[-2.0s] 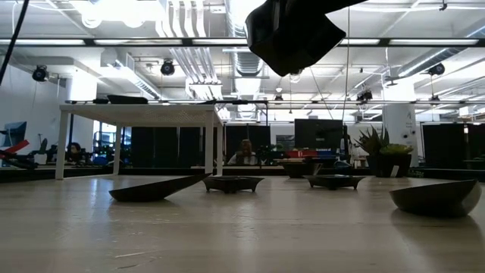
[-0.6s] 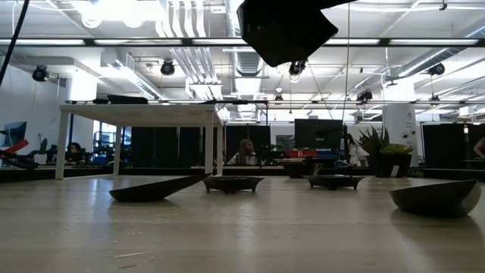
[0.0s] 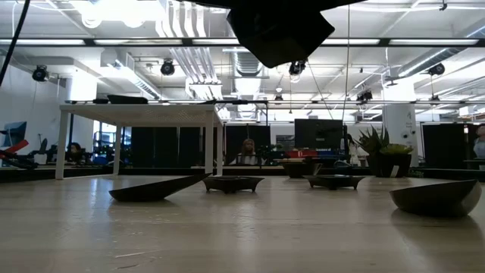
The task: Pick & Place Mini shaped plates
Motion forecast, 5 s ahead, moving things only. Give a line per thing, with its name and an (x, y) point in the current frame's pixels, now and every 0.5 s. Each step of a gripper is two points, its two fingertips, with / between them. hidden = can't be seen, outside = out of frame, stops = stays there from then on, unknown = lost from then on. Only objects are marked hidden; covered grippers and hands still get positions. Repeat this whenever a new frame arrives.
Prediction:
black hexagonal dish: (280, 29) (276, 26) (271, 27) (264, 33) (252, 45) (237, 54) (222, 42) (198, 31) (163, 40) (136, 64) (128, 77)
robot's left gripper: (253, 9)/(248, 8) (247, 14)/(246, 14) (245, 17)/(245, 17) (238, 28)/(238, 28) (230, 35)/(230, 35) (217, 50)/(217, 50) (214, 45)/(214, 45) (187, 21)/(187, 21) (158, 29)/(158, 29) (132, 56)/(132, 56) (122, 68)/(122, 68)
robot's right gripper: (295, 13)/(295, 13) (293, 10)/(292, 10) (292, 9)/(292, 9) (292, 9)/(283, 8) (297, 6)/(281, 5) outside outside outside outside outside outside

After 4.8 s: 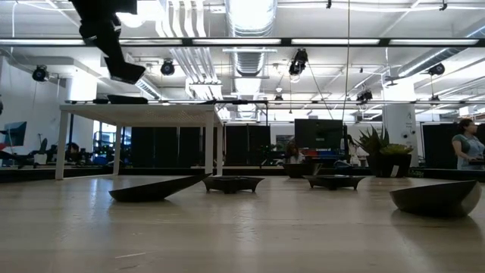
black hexagonal dish: (127, 71) (130, 86) (129, 93) (131, 97) stops
robot's left gripper: (123, 64)/(123, 64) (126, 79)/(126, 79) (124, 87)/(124, 87) (129, 90)/(129, 90) (128, 86)/(127, 88) (134, 70)/(134, 72) (151, 58)/(149, 59) (169, 61)/(165, 60) (191, 120)/(190, 120) (206, 162)/(210, 162) (211, 171)/(214, 171)
robot's right gripper: outside outside outside outside outside outside outside (341, 35)/(339, 37) (344, 44)/(342, 46) (343, 40)/(341, 43) (341, 38)/(339, 40)

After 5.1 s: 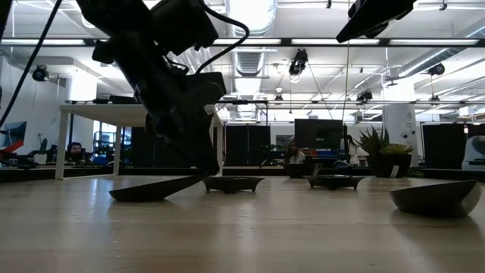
black footed dish: (232, 184) (230, 182) (231, 169) (233, 155) (234, 142) (212, 126) (189, 109) (171, 97) (170, 99) hidden hidden
robot's left gripper: (211, 172)/(214, 172) (208, 178)/(212, 178) (209, 179)/(213, 178) (213, 187)/(213, 186) (216, 140)/(216, 140) (188, 60)/(188, 60) (163, 72)/(163, 72) (161, 91)/(161, 91) (158, 92)/(159, 92) (156, 88)/(161, 88) (172, 63)/(174, 64)

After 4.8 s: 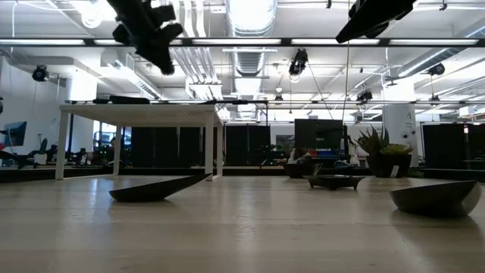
black teardrop dish: (155, 190) (155, 190) (155, 190) (155, 190) (155, 190) (164, 185) (164, 188) (166, 190) (169, 190) (166, 190) (163, 184)
robot's left gripper: (167, 70)/(170, 71) (162, 57)/(161, 56) (144, 81)/(140, 79) (136, 156)/(130, 155) (160, 163)/(156, 163) (151, 183)/(147, 184) (156, 177)/(152, 177) (149, 187)/(145, 187) (153, 182)/(149, 181) (157, 182)/(154, 180) (149, 196)/(146, 195)

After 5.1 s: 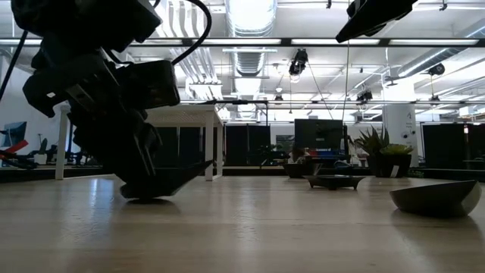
black teardrop dish: (162, 182) (158, 186) (155, 191) (154, 192) (154, 192) (161, 156) (205, 67) (203, 73) (200, 88) (199, 97) (198, 101)
robot's left gripper: (150, 196)/(147, 195) (153, 185)/(153, 185) (160, 180)/(157, 179) (159, 189)/(155, 188) (153, 195)/(149, 194) (162, 162)/(162, 162) (196, 80)/(196, 80) (197, 63)/(197, 63) (193, 93)/(193, 93) stops

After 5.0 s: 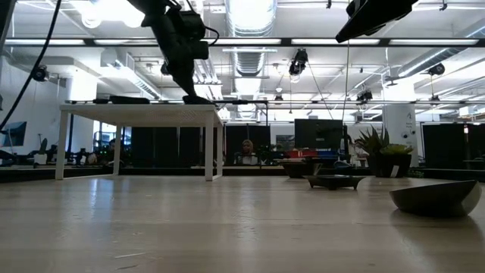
black footed dish: (333, 182) (333, 182) (333, 182) (333, 182) (333, 182) (333, 182) (333, 182) (333, 182) (336, 182) (332, 180) (311, 152)
robot's left gripper: (192, 97)/(192, 97) (193, 96)/(193, 96) (197, 57)/(197, 57) (195, 30)/(195, 30) (192, 54)/(192, 54) (196, 49)/(196, 49) stops
robot's right gripper: (341, 39)/(338, 40) (341, 39)/(338, 40) (338, 40)/(337, 42) (341, 41)/(339, 43) (365, 93)/(363, 94) (363, 115)/(364, 117) (352, 149)/(358, 152) (340, 176)/(345, 178) (340, 179)/(342, 179) (337, 177)/(337, 177) (318, 150)/(318, 150)

